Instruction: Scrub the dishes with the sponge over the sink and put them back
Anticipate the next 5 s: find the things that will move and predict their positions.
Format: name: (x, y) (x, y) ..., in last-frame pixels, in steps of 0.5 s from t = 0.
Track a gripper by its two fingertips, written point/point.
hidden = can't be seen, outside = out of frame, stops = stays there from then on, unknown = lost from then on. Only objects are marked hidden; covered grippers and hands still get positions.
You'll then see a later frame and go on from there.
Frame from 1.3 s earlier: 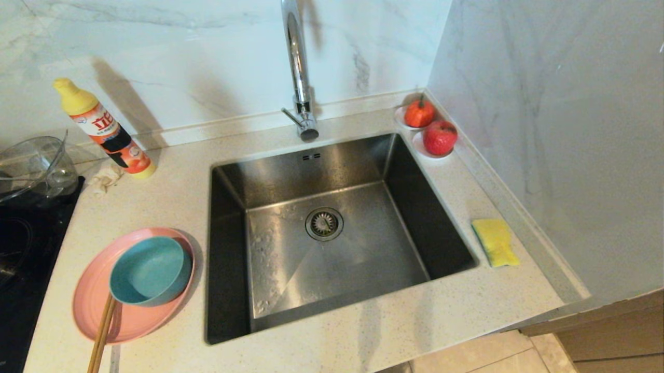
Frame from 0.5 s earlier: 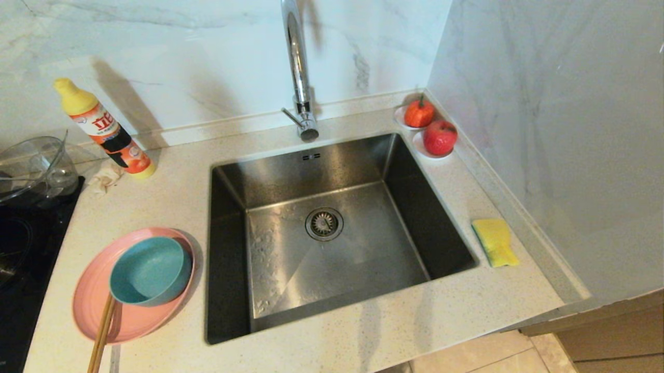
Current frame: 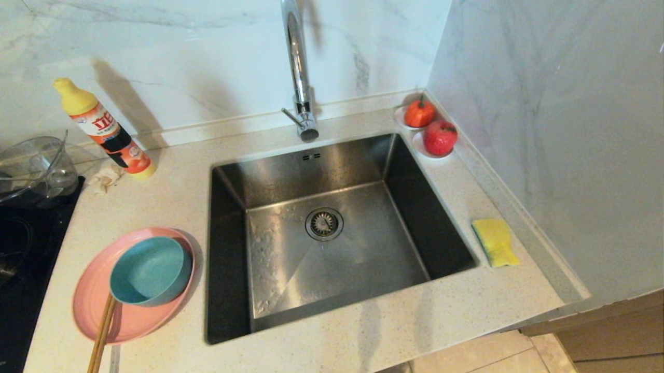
robot's left gripper: outside outside outside outside (44, 113)/(45, 113) (109, 140)/(110, 139) (128, 163)/(128, 163) (116, 171)/(136, 165) (99, 159)/(143, 146) (94, 160)/(144, 143) (95, 157)/(146, 139)

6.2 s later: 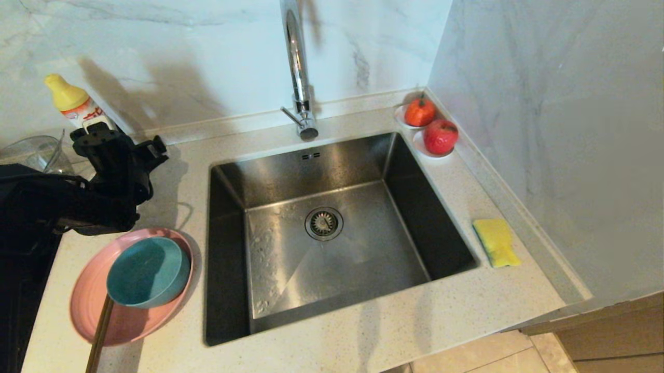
yellow and orange dish soap bottle: (102, 127) (104, 126) (106, 126) (109, 125) (105, 115) (70, 77) (32, 21) (26, 0) (59, 1) (116, 5) (238, 10)
robot's left gripper: (110, 145)/(157, 130) (111, 142)/(159, 128) (111, 141)/(159, 128) (121, 140)/(151, 132) (122, 139)/(145, 131) (84, 101)/(112, 92) (42, 43)/(82, 37) outside outside/(135, 17) (147, 8)/(195, 44) (267, 31)/(306, 67)

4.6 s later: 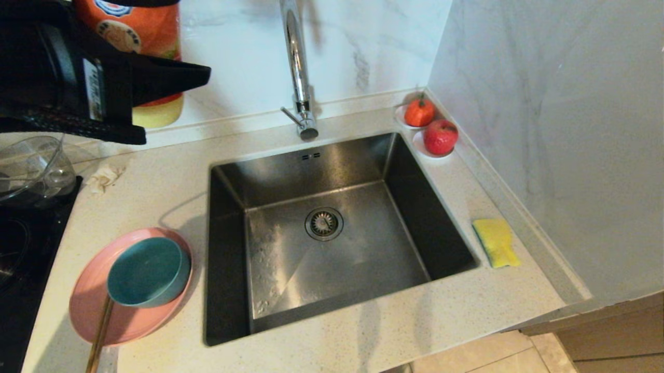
yellow and orange dish soap bottle: (128, 5) (266, 11) (380, 51) (471, 106) (487, 172) (500, 205) (508, 228) (492, 243) (476, 257) (466, 265) (461, 264)
robot's left gripper: (171, 19)/(216, 55) (283, 39)/(321, 75) (344, 105)/(373, 140) (399, 153)/(421, 186) (420, 196)/(437, 228) (434, 215)/(446, 246) (446, 227)/(455, 257) (426, 250)/(432, 280) (417, 255)/(421, 283) (409, 256)/(411, 283) (401, 258)/(402, 286)

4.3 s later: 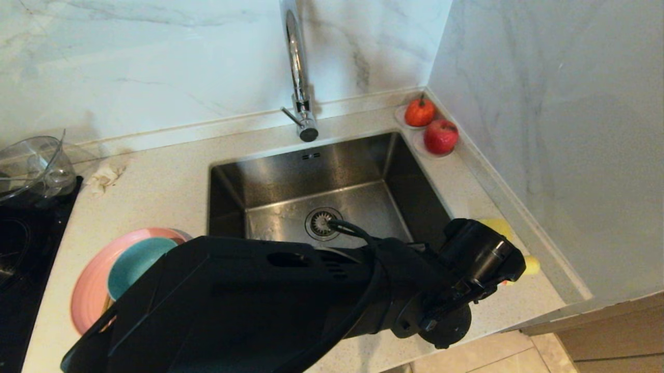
yellow and orange dish soap bottle: (468, 265) (463, 264) (459, 263) (454, 261) (448, 257) (441, 245) (435, 235) (434, 225) (440, 218) (441, 218) (440, 224)
robot's left gripper: (415, 255)/(419, 282) (404, 257)/(406, 285) (400, 254)/(402, 280) (403, 250)/(406, 275) (395, 247)/(399, 272) (396, 235)/(401, 258) (396, 230)/(401, 252) (402, 211)/(406, 233) (409, 197)/(409, 218) (416, 202)/(414, 223) (416, 206)/(413, 228)

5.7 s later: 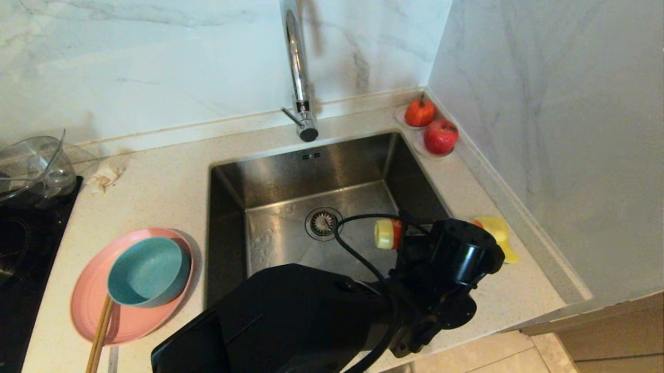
yellow and orange dish soap bottle: (439, 232) (438, 229) (437, 226) (436, 225) (436, 226) (436, 226) (438, 213) (438, 156) (428, 74) (393, 16) (363, 0)
robot's left gripper: (410, 212)/(406, 233) (410, 208)/(407, 230) (409, 209)/(405, 230) (407, 204)/(403, 226) (406, 204)/(402, 226) (407, 206)/(403, 228) (405, 192)/(403, 215) (399, 143)/(401, 170) (374, 62)/(386, 99) (343, 0)/(367, 45) outside

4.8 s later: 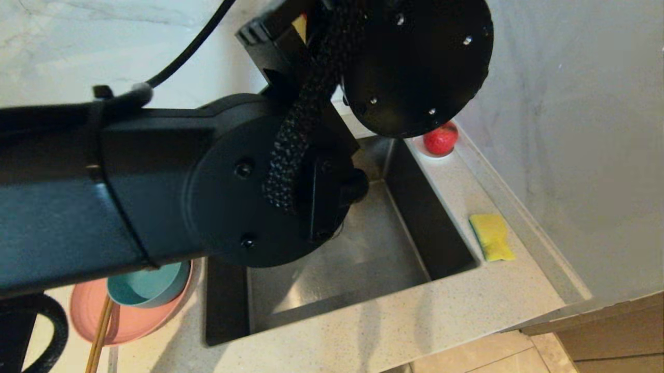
yellow and orange dish soap bottle: (363, 0) hidden hidden hidden hidden hidden (0, 41) (4, 67) (46, 100) (74, 116) (81, 125)
robot's left gripper: outside/(363, 21) outside outside outside outside outside outside/(11, 23) (3, 83)/(48, 74) (62, 129)/(96, 119) (89, 150)/(118, 141) (100, 156)/(127, 147)

